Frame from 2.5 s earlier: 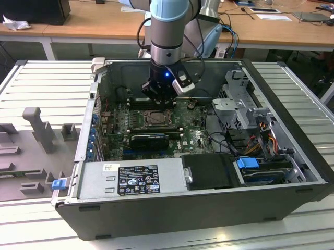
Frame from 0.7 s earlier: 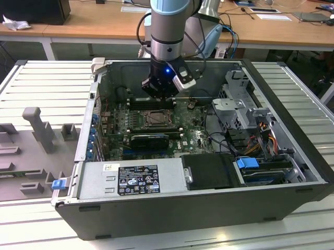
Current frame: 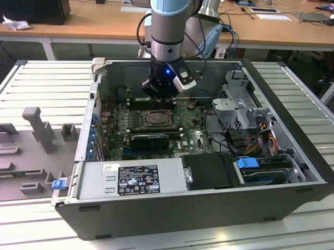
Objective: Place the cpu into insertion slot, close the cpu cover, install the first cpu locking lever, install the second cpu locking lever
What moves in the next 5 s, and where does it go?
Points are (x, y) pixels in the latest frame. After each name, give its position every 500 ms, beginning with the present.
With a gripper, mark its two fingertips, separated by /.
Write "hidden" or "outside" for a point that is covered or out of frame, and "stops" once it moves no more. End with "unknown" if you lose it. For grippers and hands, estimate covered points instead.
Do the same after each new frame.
gripper: (162, 108)/(162, 108) (162, 108)/(162, 108) (163, 104)/(163, 104) (163, 105)/(163, 105) (164, 110)/(164, 110) (164, 115)/(164, 115) (165, 120)/(164, 120) (161, 122)/(161, 122) (153, 123)/(153, 123) (150, 124)/(150, 124) (149, 125)/(149, 125)

